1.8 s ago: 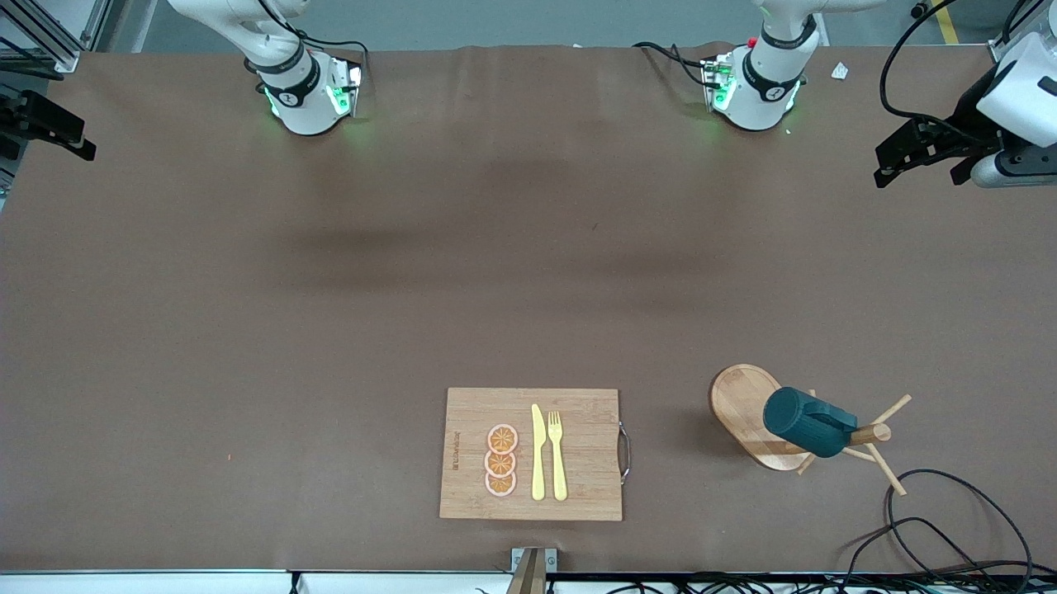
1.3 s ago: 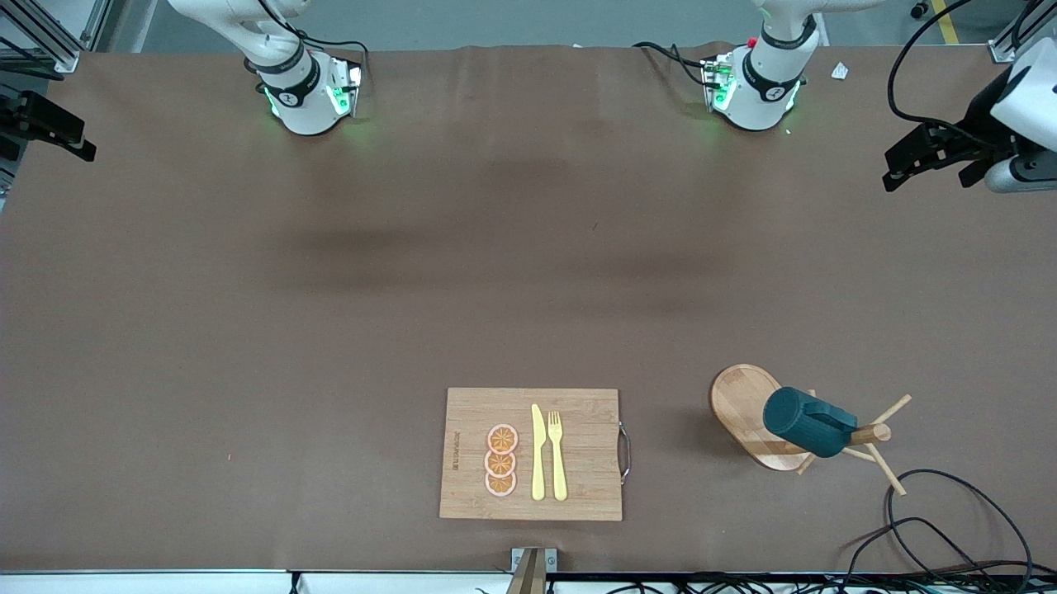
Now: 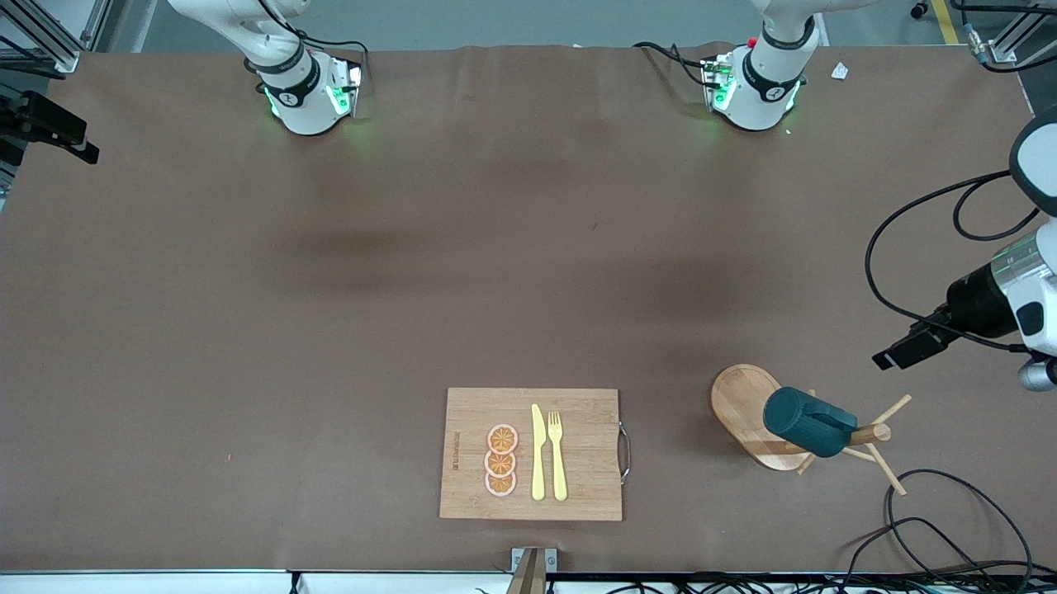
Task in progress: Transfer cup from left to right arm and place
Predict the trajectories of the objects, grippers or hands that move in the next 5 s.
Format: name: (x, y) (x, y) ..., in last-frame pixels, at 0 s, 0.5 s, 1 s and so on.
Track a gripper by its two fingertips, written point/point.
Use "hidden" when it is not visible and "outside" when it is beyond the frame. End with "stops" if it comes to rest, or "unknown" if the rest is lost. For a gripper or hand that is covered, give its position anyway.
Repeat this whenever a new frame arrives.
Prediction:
dark teal cup: (809, 422) (809, 422) (809, 422) (809, 422) (808, 423) (807, 425) (801, 419) (762, 396) (657, 358) (598, 334) (554, 315)
robot's left gripper: (880, 364)/(914, 334) (863, 407)/(879, 365) (834, 442)/(840, 393) (816, 444)/(818, 395) (807, 447)/(806, 397) (803, 447)/(801, 404) (805, 449)/(803, 405) (761, 418)/(766, 374) (639, 371)/(661, 334) (558, 331)/(590, 303) (527, 320)/(561, 298)

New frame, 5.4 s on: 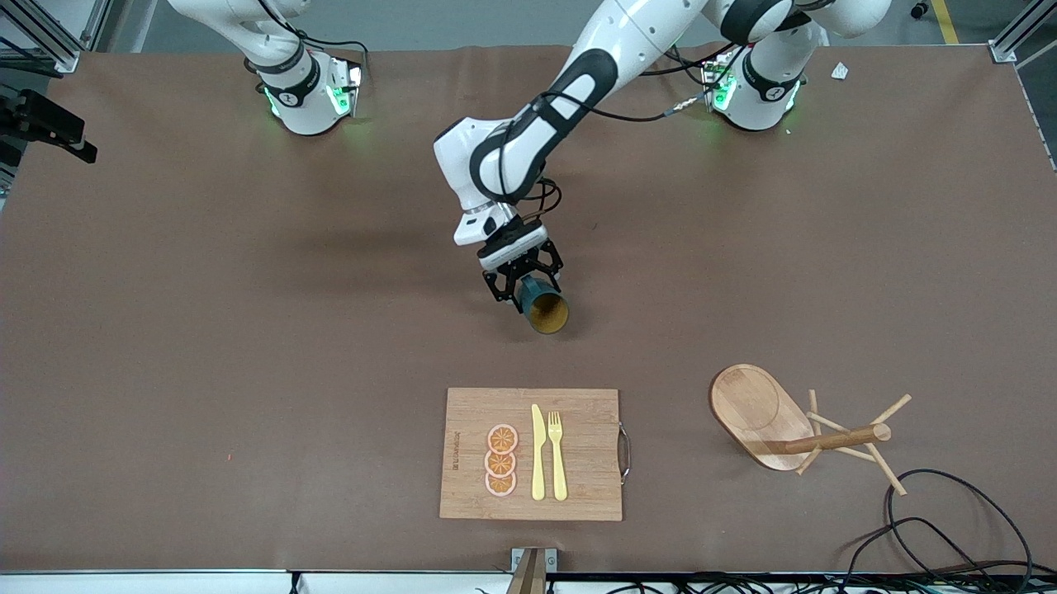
dark teal cup: (543, 305) (533, 297) (529, 289) (525, 282) (525, 282) (525, 282) (525, 282) (525, 282) (525, 282) (521, 284) (484, 290)
robot's left gripper: (523, 310)/(556, 291) (516, 304)/(549, 288) (512, 293)/(546, 278) (501, 274)/(538, 257) (480, 222)/(519, 200) (483, 199)/(529, 174) (544, 250)/(591, 219) (632, 278)/(686, 244) (739, 291)/(798, 259) (858, 288)/(921, 264) (950, 233)/(1023, 217)
robot's right gripper: (21, 159)/(92, 156) (20, 159)/(92, 156) (13, 160)/(85, 158) (55, 220)/(118, 220) (137, 264)/(196, 264) (274, 274)/(327, 272) (420, 280)/(468, 283) (474, 281)/(518, 284) (485, 279)/(522, 280) (499, 281)/(509, 281) (472, 287)/(474, 287)

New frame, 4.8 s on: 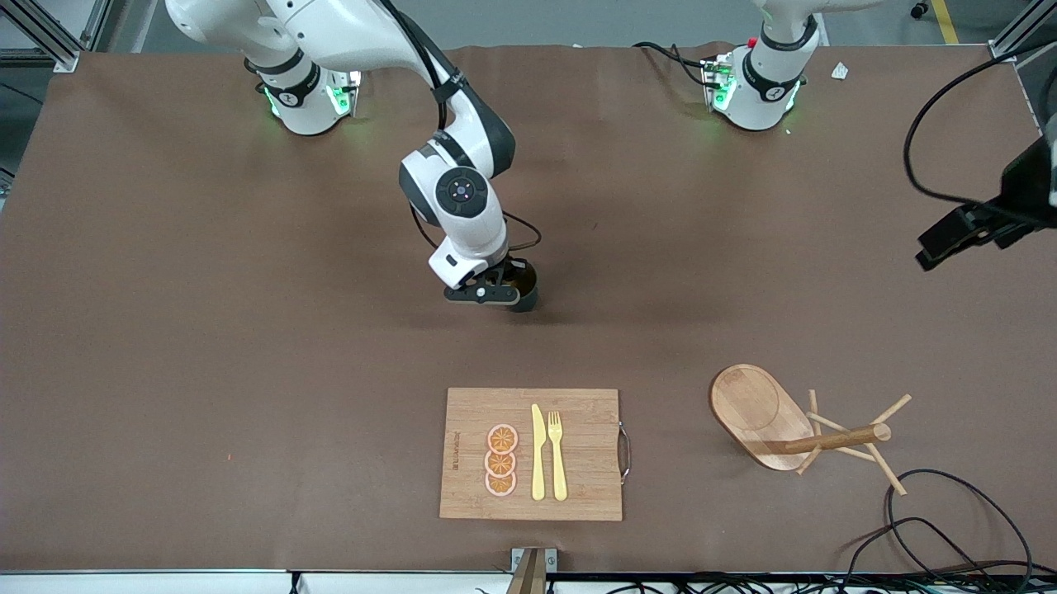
dark teal cup: (517, 285) (437, 296) (346, 305) (273, 321) (256, 326) (247, 329) stops
robot's left gripper: (925, 263)/(994, 243) (955, 204)/(1030, 195) (938, 188)/(1014, 182) (930, 188)/(1005, 183) (921, 186)/(997, 182) (920, 186)/(996, 182) (921, 186)/(997, 182) (923, 186)/(999, 182) (920, 185)/(996, 182) (907, 184)/(982, 182) (900, 182)/(976, 181)
robot's right gripper: (496, 282)/(498, 282) (414, 297)/(416, 296) (315, 313)/(317, 312) (245, 332)/(246, 331) (227, 342)/(228, 341) (222, 343)/(224, 341) (212, 351)/(223, 338) (169, 339)/(209, 308) (107, 286)/(162, 272) (36, 240)/(102, 232) (25, 230)/(93, 221)

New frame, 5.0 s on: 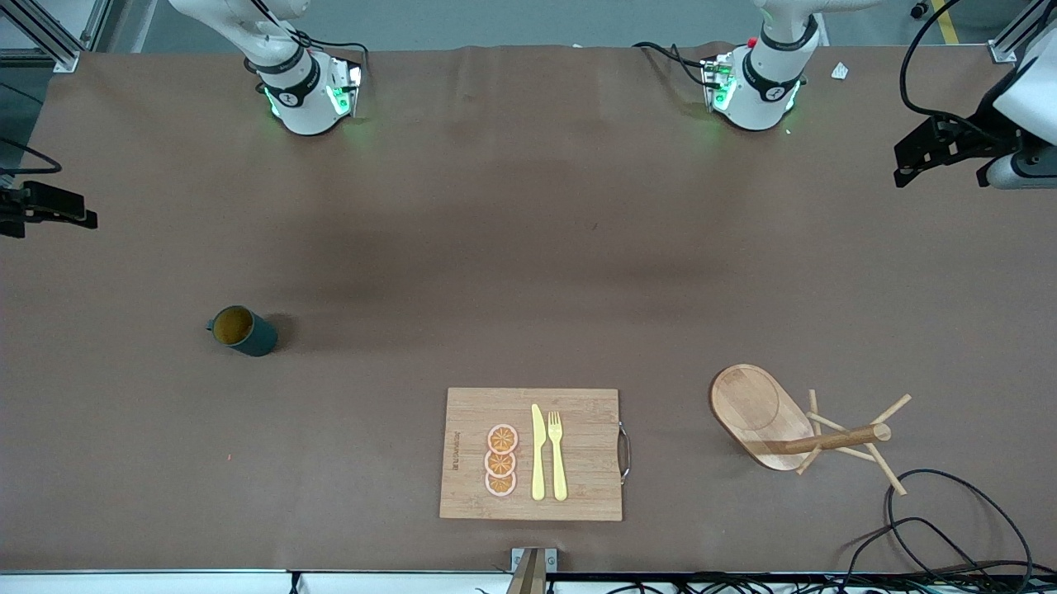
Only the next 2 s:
robot's right gripper: (25, 230)/(93, 221) (21, 207)/(91, 208) (46, 176)/(114, 180) (37, 171)/(105, 176) (16, 155)/(87, 160)

